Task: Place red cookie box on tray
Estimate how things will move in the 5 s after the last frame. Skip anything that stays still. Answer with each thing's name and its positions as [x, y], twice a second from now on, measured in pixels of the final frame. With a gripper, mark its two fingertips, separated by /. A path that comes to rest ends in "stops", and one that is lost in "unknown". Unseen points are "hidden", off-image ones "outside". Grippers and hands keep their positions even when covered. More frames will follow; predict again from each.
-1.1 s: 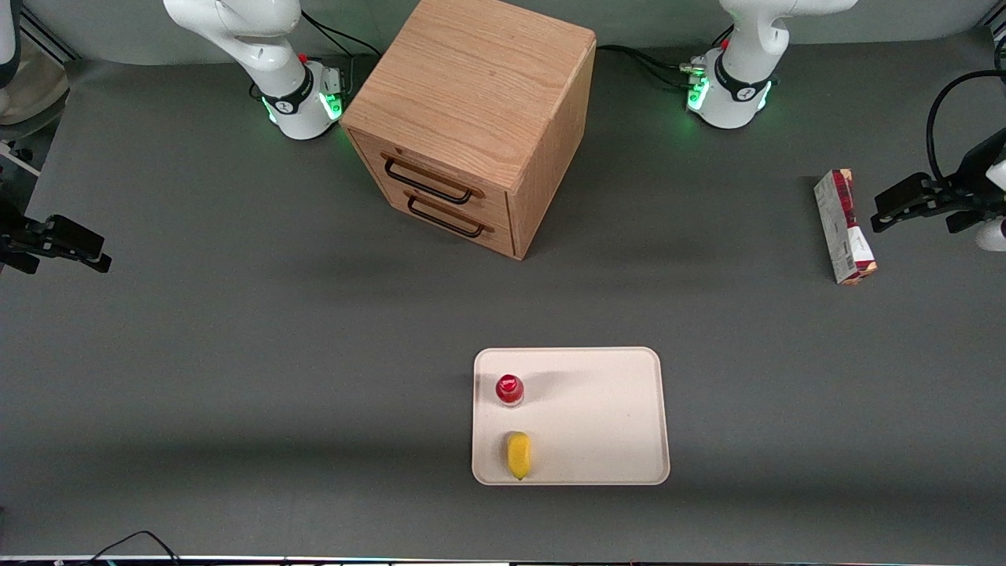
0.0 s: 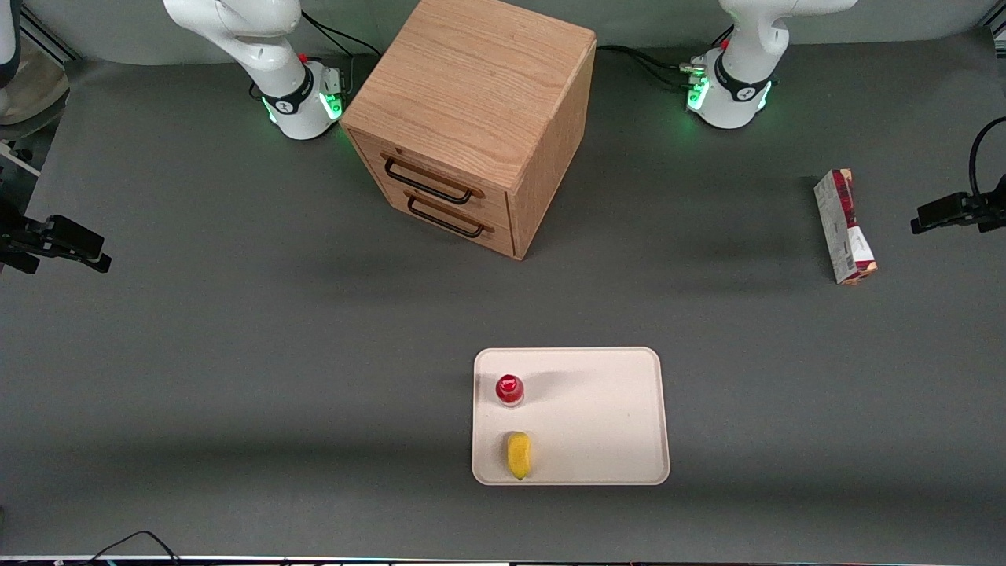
red cookie box: [846, 226] [846, 226] [846, 226] [848, 226] [856, 230] [860, 252] [857, 290] [785, 339] [683, 391] [655, 407] [646, 411]
gripper: [915, 228]/[977, 226] [884, 236]/[933, 232] [839, 228]/[881, 224] [834, 229]/[868, 226] [847, 230]/[851, 229] [868, 250]/[872, 250] [865, 292]/[869, 292] [756, 350]/[760, 350] [666, 397]/[670, 397] [644, 411]/[648, 411] [634, 414]/[649, 414]

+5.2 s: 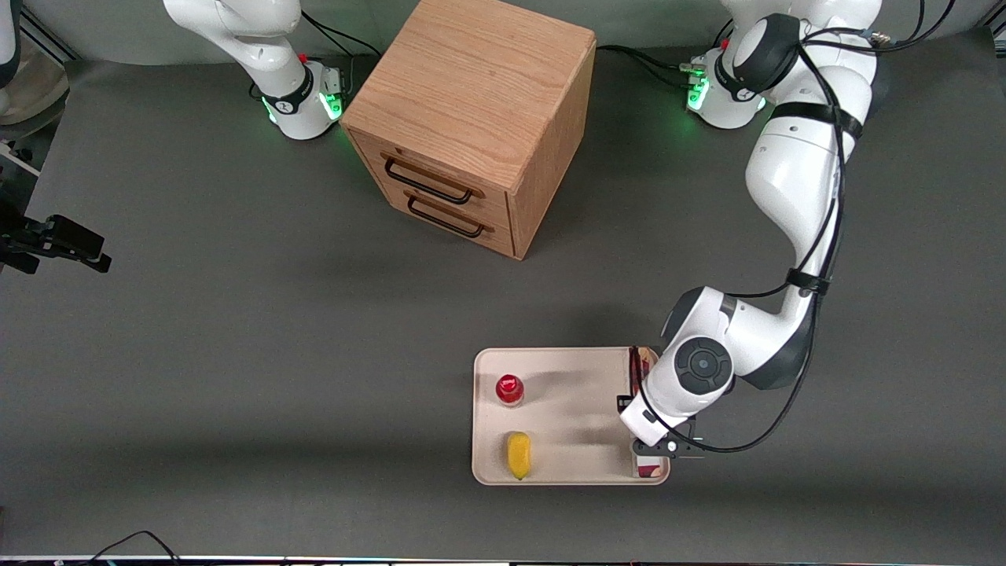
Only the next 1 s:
gripper: [635, 413]/[663, 413] [682, 383]/[738, 379] [769, 321]/[830, 317]

